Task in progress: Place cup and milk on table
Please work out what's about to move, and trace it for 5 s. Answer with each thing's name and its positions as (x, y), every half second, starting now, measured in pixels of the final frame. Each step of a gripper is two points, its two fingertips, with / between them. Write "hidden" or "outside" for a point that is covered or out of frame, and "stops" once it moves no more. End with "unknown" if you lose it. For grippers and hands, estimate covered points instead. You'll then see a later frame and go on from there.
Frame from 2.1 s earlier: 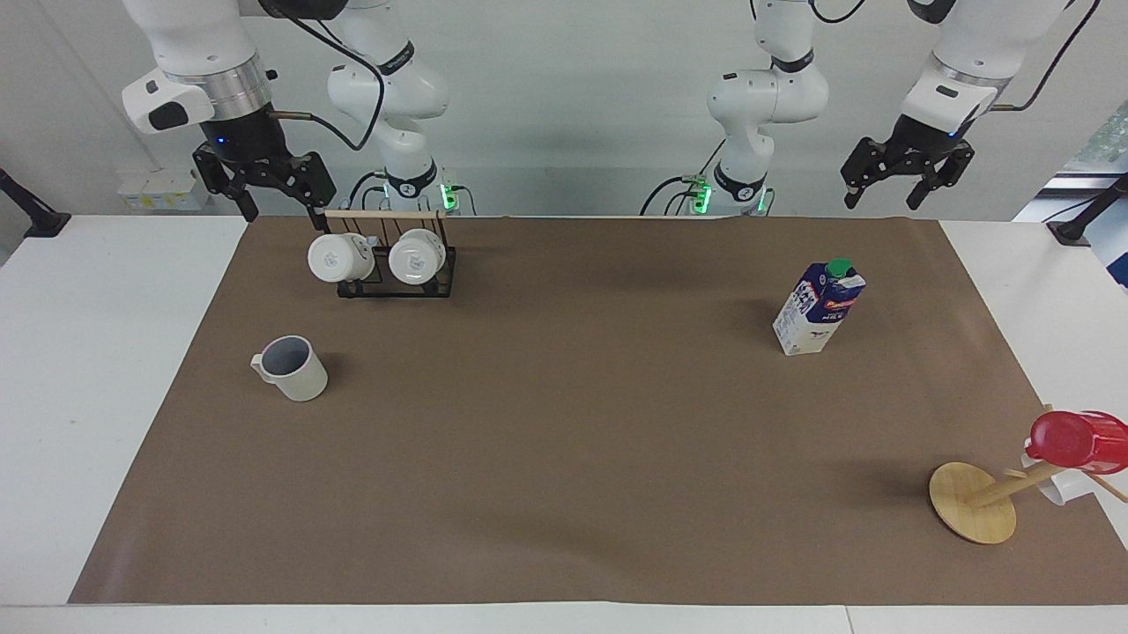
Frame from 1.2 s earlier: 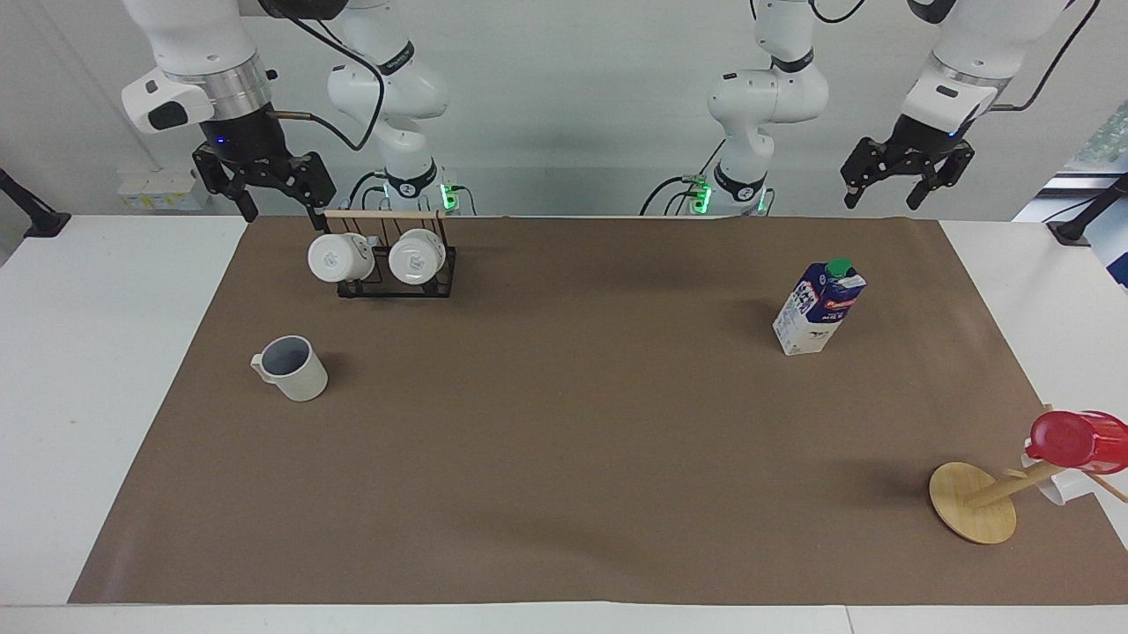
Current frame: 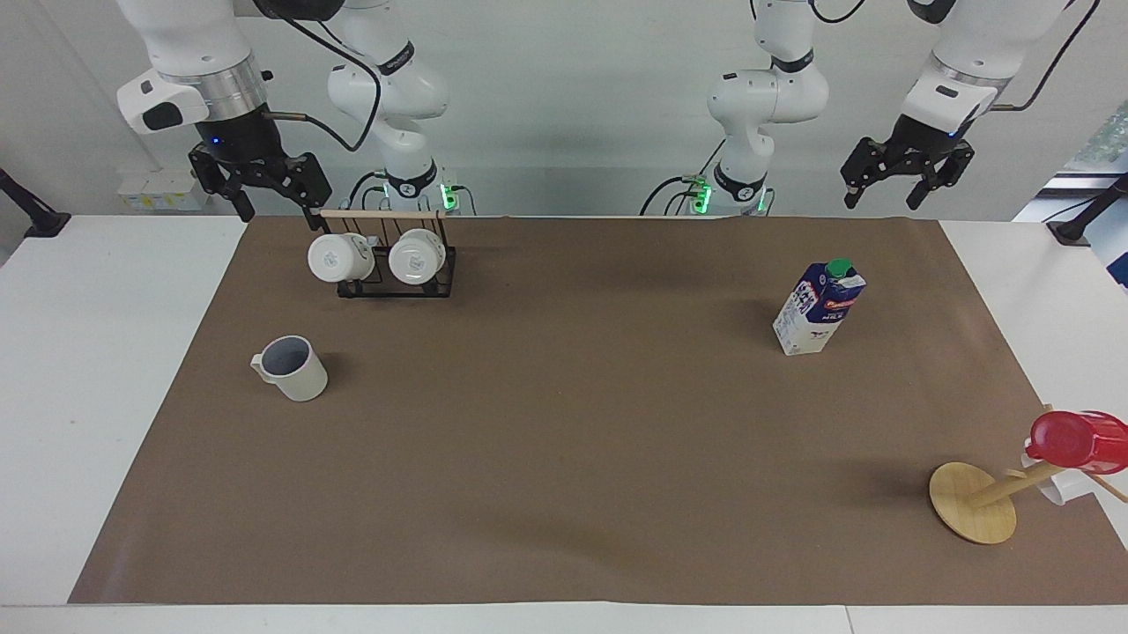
white mug with dark interior: (291, 368) (291, 368) (291, 368) (291, 368) (291, 368) (291, 368) (291, 368) (291, 368) (298, 373) (319, 368) (347, 356)
robot's left gripper: (853, 205)/(911, 205) (854, 205)/(911, 205) (854, 205)/(912, 204) (853, 204)/(911, 204) (852, 203)/(909, 203) (846, 199)/(903, 199) (844, 198)/(900, 198) (845, 200)/(900, 199) (838, 209)/(892, 209) (834, 219)/(889, 219) (835, 220)/(889, 219)
robot's right gripper: (251, 218)/(315, 226) (251, 218)/(315, 226) (252, 218)/(316, 226) (252, 220)/(316, 228) (267, 257)/(328, 265) (296, 316)/(351, 322) (285, 349)/(337, 353) (298, 367)/(344, 370) (322, 373)/(329, 374) (327, 369)/(330, 370) (369, 354)/(372, 354)

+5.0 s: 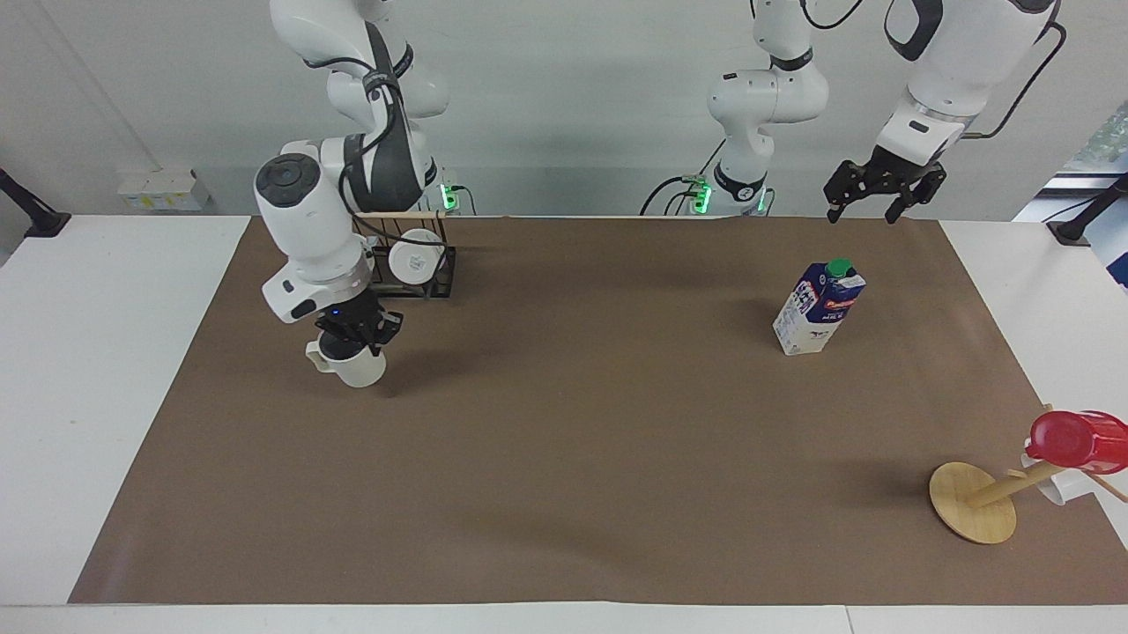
white mug with dark interior: (349, 356) (439, 330) (512, 304) (570, 297) (607, 310) (624, 323) stops
robot's left gripper: (835, 220)/(889, 220) (831, 230)/(884, 229) (827, 241)/(879, 240) (825, 248)/(877, 247) (823, 257)/(874, 256) (821, 264)/(871, 262) (819, 271)/(870, 269) (819, 275)/(869, 274) (815, 285)/(865, 284) (824, 289)/(851, 288) (827, 289)/(851, 288)
robot's right gripper: (374, 352)/(377, 353) (471, 330)/(474, 330) (539, 299)/(543, 299) (590, 294)/(593, 295) (646, 310)/(648, 311) (646, 326)/(649, 327) (631, 322)/(664, 329) (608, 301)/(660, 312) (527, 265)/(581, 280) (391, 228)/(450, 244) (286, 174)/(349, 186)

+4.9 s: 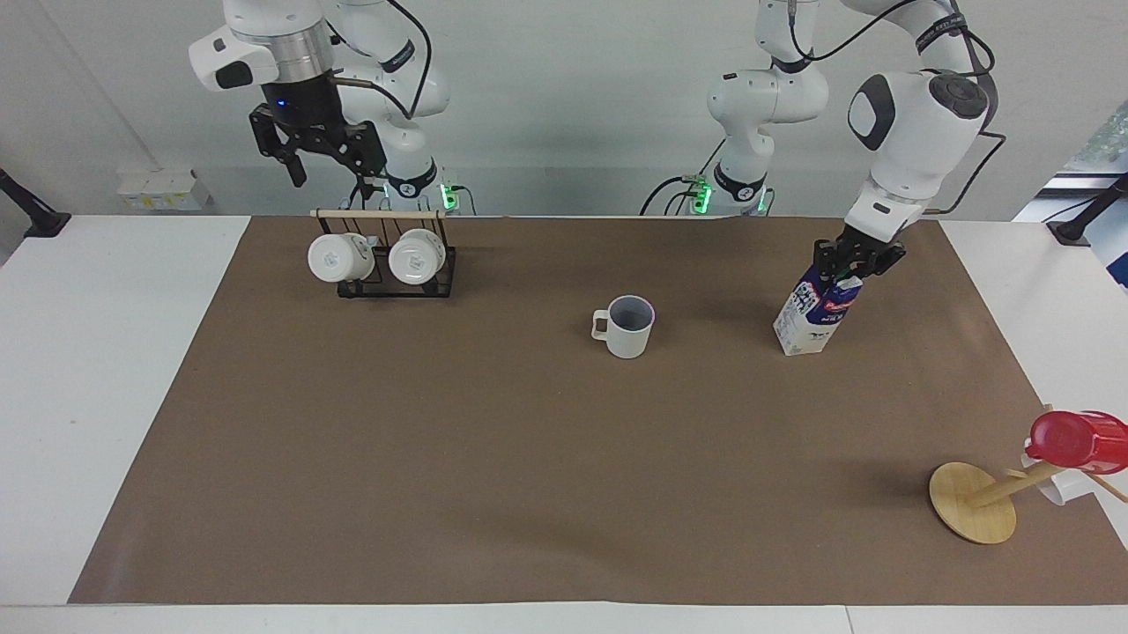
blue and white milk carton: (818, 308) (815, 305) (749, 298) (715, 300) (699, 305) (693, 309) stops
robot's left gripper: (826, 289)/(850, 288) (825, 282)/(849, 280) (755, 277)/(778, 274) (716, 277)/(739, 274) (701, 282)/(724, 279) (695, 289)/(717, 286) (691, 291)/(715, 289) (681, 288)/(728, 283) (708, 266)/(757, 258) (769, 241)/(824, 238) (832, 218)/(891, 218)
robot's right gripper: (305, 185)/(368, 197) (265, 149)/(330, 161) (262, 161)/(328, 172) stops

